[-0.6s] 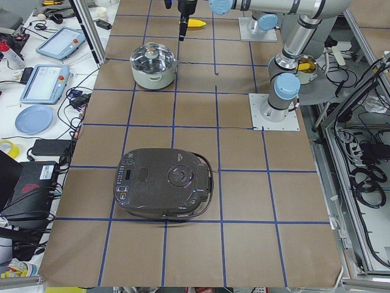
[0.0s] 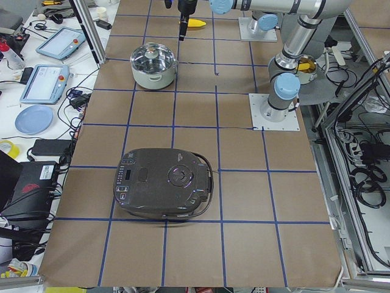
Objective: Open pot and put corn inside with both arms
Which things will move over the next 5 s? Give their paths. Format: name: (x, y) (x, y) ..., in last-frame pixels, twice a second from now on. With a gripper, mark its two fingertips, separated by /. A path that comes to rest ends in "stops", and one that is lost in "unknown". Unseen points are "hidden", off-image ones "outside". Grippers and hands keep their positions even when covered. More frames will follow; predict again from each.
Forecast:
glass pot lid: (152, 57) (152, 57) (152, 57) (152, 57) (152, 57) (152, 57) (152, 57) (152, 57) (149, 57) (147, 56) (146, 65)
right gripper: (182, 41)/(182, 38) (182, 41)/(182, 38) (182, 41)/(182, 38) (179, 42)/(179, 39) (165, 47)/(166, 44) (152, 52)/(152, 48) (151, 54)/(151, 50) (151, 55)/(151, 52) (148, 54)/(148, 51) (145, 53)/(146, 49) (144, 61)/(144, 58)

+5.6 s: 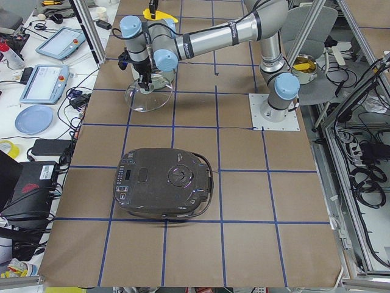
glass pot lid: (149, 93) (157, 112) (164, 122) (167, 125) stops
yellow corn cob: (160, 16) (156, 34) (155, 47) (154, 55) (153, 63) stops
right gripper: (146, 90)/(146, 87) (156, 110)/(156, 107) (163, 121)/(164, 117) (165, 122)/(165, 118) (161, 121)/(162, 116) (157, 97)/(158, 93) (164, 66)/(165, 62) (172, 47)/(173, 44) (177, 42)/(177, 39) (180, 39)/(180, 36) (179, 39)/(179, 36)
left gripper: (152, 18)/(153, 14) (148, 36)/(149, 32) (147, 47)/(147, 43) (147, 49)/(148, 45) (148, 44)/(149, 40) (159, 21)/(159, 17) outside outside outside outside outside

